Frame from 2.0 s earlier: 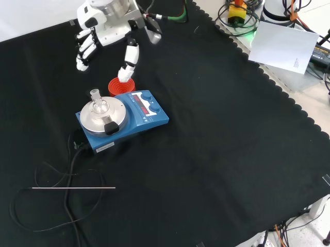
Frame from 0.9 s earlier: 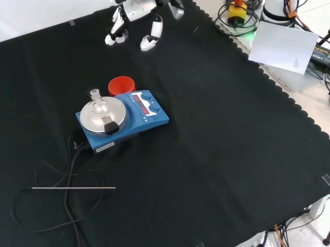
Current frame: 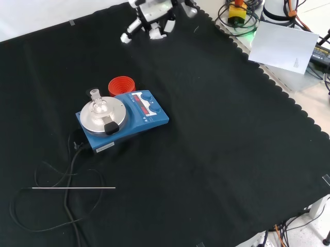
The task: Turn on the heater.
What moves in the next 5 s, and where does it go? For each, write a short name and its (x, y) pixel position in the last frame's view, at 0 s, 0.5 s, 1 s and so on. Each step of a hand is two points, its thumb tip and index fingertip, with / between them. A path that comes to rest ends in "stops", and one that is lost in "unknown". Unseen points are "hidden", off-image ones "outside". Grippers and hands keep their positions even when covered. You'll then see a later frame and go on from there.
white five-fingered robot hand: (159, 36)/(124, 40) (170, 40)/(137, 51) (178, 45)/(147, 61) (180, 58)/(152, 80) (182, 67)/(156, 92) (184, 71)/(159, 96) (187, 74)/(162, 99) (186, 76)/(161, 102) (186, 78)/(161, 104) (186, 79)/(161, 106) (183, 81)/(159, 107)

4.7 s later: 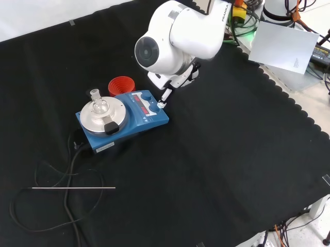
white five-fingered robot hand: (186, 80)/(161, 106) (182, 82)/(158, 108) (181, 81)/(156, 106) (180, 79)/(155, 105) (178, 79)/(154, 105) (175, 79)/(150, 106) (175, 79)/(149, 105) (175, 77)/(148, 103) (174, 75)/(148, 101) stops

